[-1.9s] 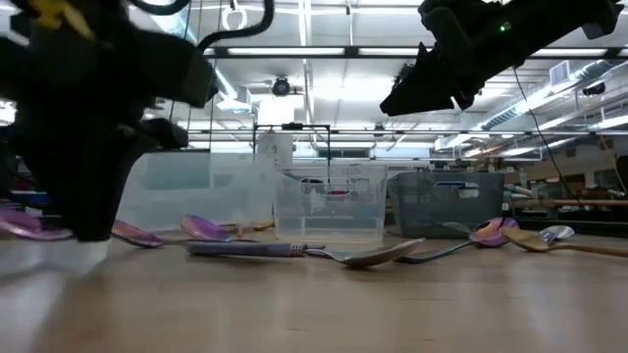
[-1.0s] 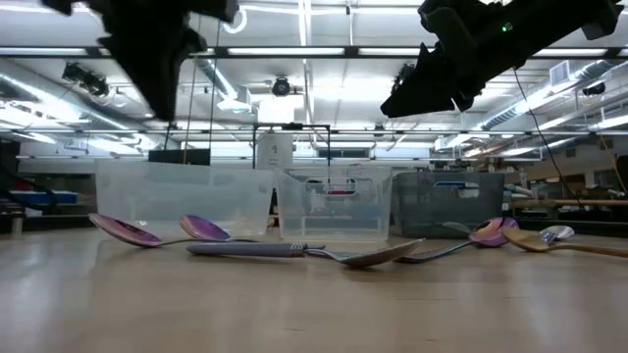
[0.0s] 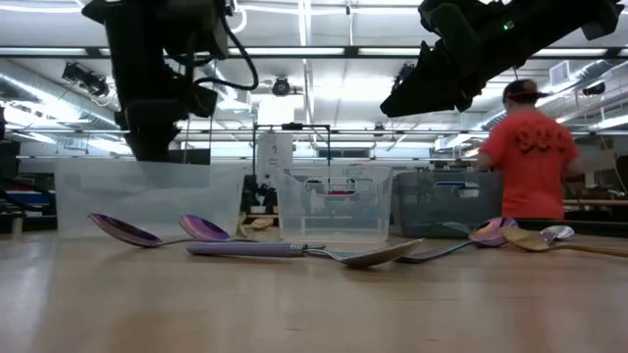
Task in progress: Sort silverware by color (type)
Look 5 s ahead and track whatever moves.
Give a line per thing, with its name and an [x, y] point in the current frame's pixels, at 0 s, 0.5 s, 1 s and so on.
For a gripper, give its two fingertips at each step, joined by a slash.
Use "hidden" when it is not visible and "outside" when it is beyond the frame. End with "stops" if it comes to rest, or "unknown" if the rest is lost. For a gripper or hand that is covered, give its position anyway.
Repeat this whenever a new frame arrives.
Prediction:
iridescent purple spoon: [153, 181] [143, 162] [143, 164] [147, 172] [153, 181] [155, 186] [155, 186] [161, 187] [167, 187] [160, 200] [159, 221]
robot's left gripper: [162, 186]/[163, 186] [154, 162]/[154, 162] [148, 167]/[148, 167] [149, 169]/[150, 169] [160, 181]/[162, 181] [151, 188]/[152, 188] [150, 191]/[151, 191] [153, 191]/[155, 191] [169, 190]/[172, 190] [148, 190]/[163, 190] [148, 173]/[160, 175]
robot's right gripper: [382, 109]/[386, 114] [382, 109]/[386, 114] [380, 105]/[384, 110] [379, 103]/[383, 109] [380, 99]/[384, 105] [380, 97]/[383, 103] [379, 95]/[382, 102] [374, 89]/[377, 94] [365, 94]/[368, 96] [362, 96]/[362, 98] [360, 91]/[360, 94]

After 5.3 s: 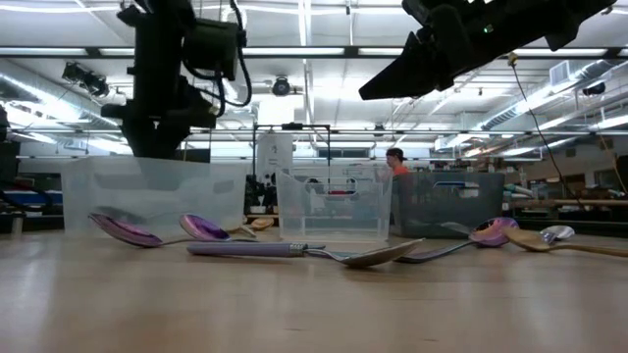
iridescent purple spoon: [159, 221] [157, 221] [167, 222] [138, 222] [111, 222] [109, 223] [108, 223] [104, 223] stops
frosted white plastic bin: [154, 197] [150, 197] [151, 198] [117, 192] [96, 195] [90, 197] [90, 197] [84, 197] [75, 197] stops
robot's left gripper: [148, 176]/[159, 179] [131, 200]/[141, 202] [129, 200]/[130, 200] [98, 179]/[99, 179] [78, 183]/[82, 185] [83, 174]/[97, 177] [185, 155]/[194, 152] [180, 184]/[187, 183] [197, 152]/[202, 152] [203, 118]/[201, 112] [222, 81]/[218, 67]
robot's right gripper: [360, 93]/[361, 96] [361, 93]/[361, 96] [361, 93]/[361, 96] [361, 92]/[361, 96] [361, 92]/[361, 96] [361, 92]/[361, 96] [361, 92]/[361, 96] [361, 92]/[361, 96] [361, 93]/[361, 97] [374, 117]/[374, 120] [379, 114]/[379, 119]

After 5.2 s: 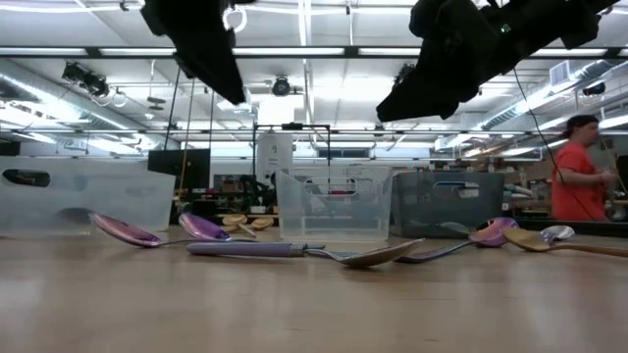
robot's left gripper: [240, 103]/[237, 90] [257, 141]/[254, 132] [279, 143]/[280, 137] [291, 133]/[294, 127] [298, 152]/[301, 151] [297, 152]/[300, 151] [293, 173]/[294, 171] [302, 151]/[304, 156] [315, 139]/[312, 147] [304, 191]/[298, 198] [279, 209]/[275, 208]

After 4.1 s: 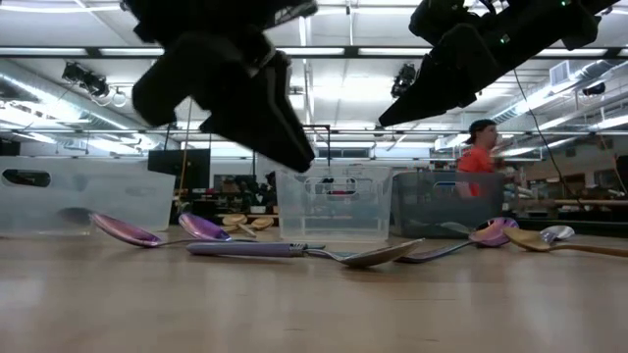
iridescent purple spoon: [241, 237] [241, 237] [241, 237] [241, 237] [235, 238] [225, 239] [223, 239] [223, 239] [223, 239] [223, 239] [241, 237]
iridescent pink-purple spoon: [163, 236] [163, 236] [163, 236] [163, 236] [158, 236] [148, 237] [140, 237] stops
robot's left gripper: [310, 156]/[306, 165] [303, 192]/[297, 198] [267, 215]/[262, 216] [297, 216]/[291, 218] [283, 247]/[273, 252] [260, 255]/[259, 256] [265, 218]/[264, 218] [263, 216]/[262, 217] [241, 206]/[240, 206] [225, 234]/[216, 237] [237, 231]/[231, 235]

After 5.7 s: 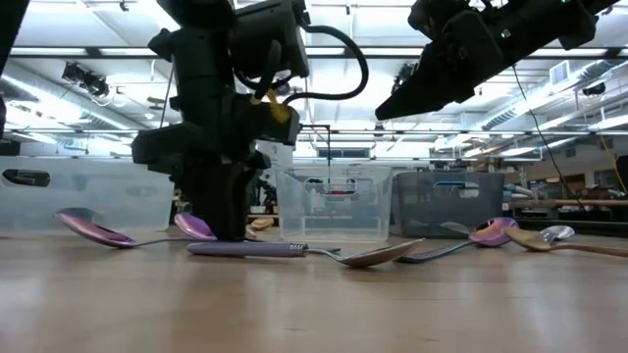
iridescent purple spoon: [241, 238] [231, 223] [220, 207] [204, 175] [187, 139] [168, 113] [139, 132] [110, 150] [95, 172] [91, 198] [86, 224]
iridescent pink-purple spoon: [142, 237] [136, 239] [131, 240] stops
robot's left gripper: [235, 245]/[225, 249] [228, 251]/[224, 252] [230, 216]/[229, 216] [234, 151]/[233, 151] [208, 141]/[207, 141] [177, 117]/[177, 117] [143, 138]/[144, 138] [122, 141]/[123, 141] [106, 160]/[107, 160] [94, 182]/[103, 183] [119, 155]/[127, 155]

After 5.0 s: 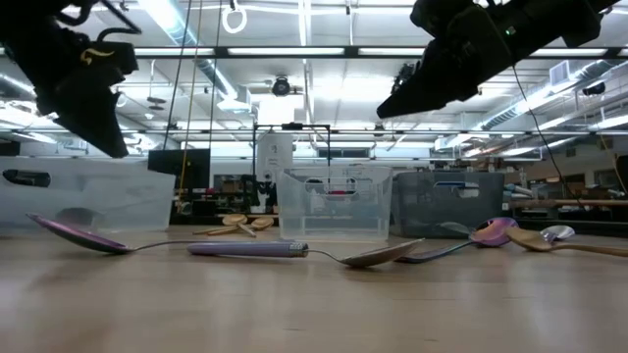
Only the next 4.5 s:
iridescent purple spoon: [99, 223] [99, 223] [99, 223] [110, 222] [129, 222] [129, 222] [128, 222] [130, 222] stops
frosted white plastic bin: [75, 197] [75, 197] [75, 197] [86, 197] [104, 198] [104, 198] [103, 198] [108, 198] [112, 198] [115, 198]
iridescent purple spoon: [86, 224] [86, 224] [86, 224] [96, 224] [112, 225] [112, 225] [111, 225] [116, 223] [121, 221] [124, 220]
robot's left gripper: [119, 155]/[127, 155] [158, 153]/[163, 148] [195, 163]/[202, 160] [219, 203]/[233, 203] [225, 223]/[240, 222] [251, 198]/[265, 197] [244, 214]/[259, 213] [240, 228]/[253, 228] [241, 228]/[243, 228] [246, 215]/[247, 215]

